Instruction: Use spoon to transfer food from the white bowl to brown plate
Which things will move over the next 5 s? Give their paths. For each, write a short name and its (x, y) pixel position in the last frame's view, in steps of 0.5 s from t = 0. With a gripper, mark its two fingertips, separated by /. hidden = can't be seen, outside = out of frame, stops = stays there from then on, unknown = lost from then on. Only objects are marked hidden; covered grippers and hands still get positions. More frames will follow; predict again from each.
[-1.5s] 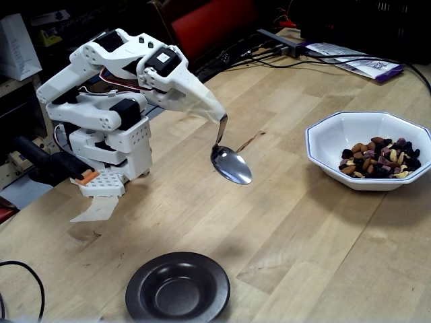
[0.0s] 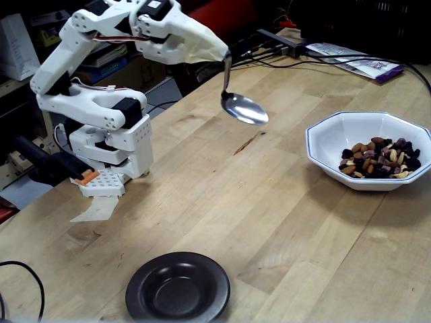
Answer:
bent metal spoon: (238, 100) (260, 93) (282, 87) (307, 86) (313, 101) (315, 108) (321, 113) (335, 121) (345, 128) (343, 131) (341, 134)
gripper: (226, 56)/(226, 55) (265, 57)/(265, 57) (287, 43)/(288, 42) (319, 37)/(320, 36) (328, 52)/(329, 51) (332, 71)/(333, 70) (347, 68)/(348, 67) (363, 67)/(364, 67) (370, 81)/(371, 81) (387, 63)/(388, 62) (371, 64)/(371, 63)

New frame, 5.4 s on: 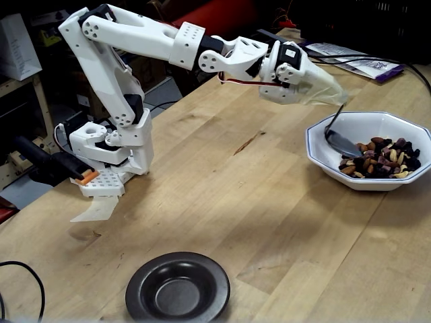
bent metal spoon: (339, 137) (338, 139) (337, 142) (333, 146) (329, 149) (329, 149) (335, 157) (339, 159) (341, 160) (343, 160) (346, 161)
gripper: (350, 92)/(350, 91) (337, 109)/(338, 109) (338, 119)/(338, 118) (350, 102)/(351, 101) (345, 108)/(346, 108) (345, 108)/(346, 108) (342, 132)/(343, 131) (340, 141)/(341, 141) (342, 142)/(343, 141) (342, 148)/(343, 148) (360, 134)/(360, 133)

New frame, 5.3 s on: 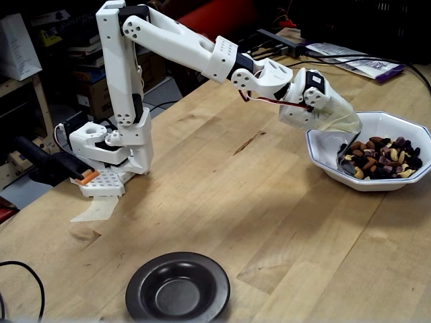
bent metal spoon: (348, 161) (348, 161) (334, 158) (337, 161) (340, 162) (342, 164) (345, 165) (349, 165) (351, 166) (352, 165) (354, 163)
gripper: (360, 134)/(361, 133) (359, 135)/(359, 135) (340, 133)/(341, 133) (341, 135)/(342, 135) (345, 131)/(346, 131) (350, 132)/(351, 131) (356, 133)/(357, 132) (357, 134)/(357, 133) (357, 134)/(357, 133) (359, 124)/(359, 123) (350, 126)/(350, 125)

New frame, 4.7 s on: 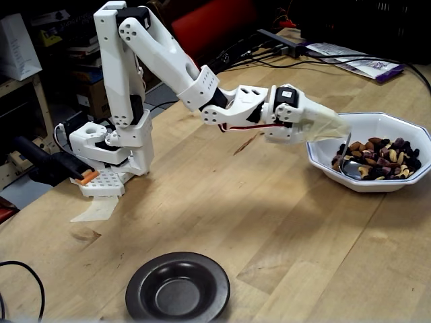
bent metal spoon: (353, 165) (356, 162) (356, 162) (356, 162) (352, 173) (348, 186) (343, 200) (294, 225) (253, 251) (227, 259) (205, 263)
cashew nut: (364, 172) (366, 170) (366, 170) (366, 170) (364, 180) (362, 194) (359, 207) (310, 234) (268, 263) (242, 271) (219, 275)
clump of dark raisins: (376, 174) (376, 174) (376, 174) (376, 174) (374, 186) (370, 201) (366, 216) (314, 245) (268, 276) (240, 285) (215, 289)
gripper: (354, 129)/(354, 128) (351, 123)/(351, 122) (351, 123)/(351, 122) (351, 123)/(351, 122) (351, 123)/(351, 122) (351, 101)/(351, 100) (325, 148)/(324, 147) (272, 151)/(271, 149) (223, 188)/(223, 187) (212, 197)/(211, 196) (188, 194)/(188, 193)

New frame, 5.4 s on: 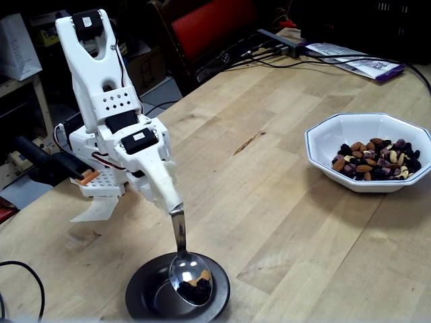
bent metal spoon: (187, 266) (183, 263) (180, 257) (180, 264) (179, 273) (177, 276) (176, 279) (175, 278) (164, 277) (151, 278) (146, 278)
cashew nut: (200, 278) (195, 274) (192, 269) (190, 275) (188, 282) (186, 285) (184, 287) (183, 286) (172, 291) (159, 297) (154, 299)
clump of dark raisins: (195, 292) (190, 288) (187, 282) (186, 288) (185, 296) (182, 298) (180, 301) (179, 300) (182, 303) (183, 307) (182, 307)
gripper: (165, 203)/(164, 202) (165, 224)/(164, 223) (157, 186)/(156, 185) (163, 214)/(162, 213) (161, 220)/(160, 219) (162, 228)/(162, 227) (165, 253)/(164, 252) (164, 251)/(164, 250) (159, 230)/(158, 229) stops

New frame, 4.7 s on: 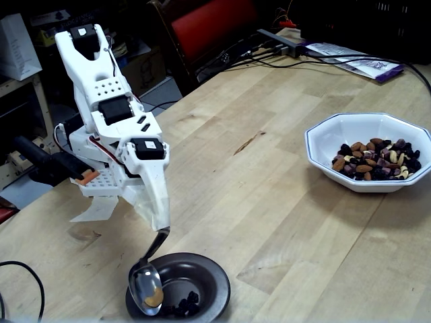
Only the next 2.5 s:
bent metal spoon: (147, 278) (152, 276) (182, 266) (187, 248) (201, 205) (250, 187)
cashew nut: (155, 298) (161, 298) (198, 293) stops
gripper: (157, 230)/(157, 229) (163, 228)/(163, 227) (204, 210)/(204, 209) (202, 191)/(202, 190) (192, 138)/(191, 137) (239, 119)/(239, 118)

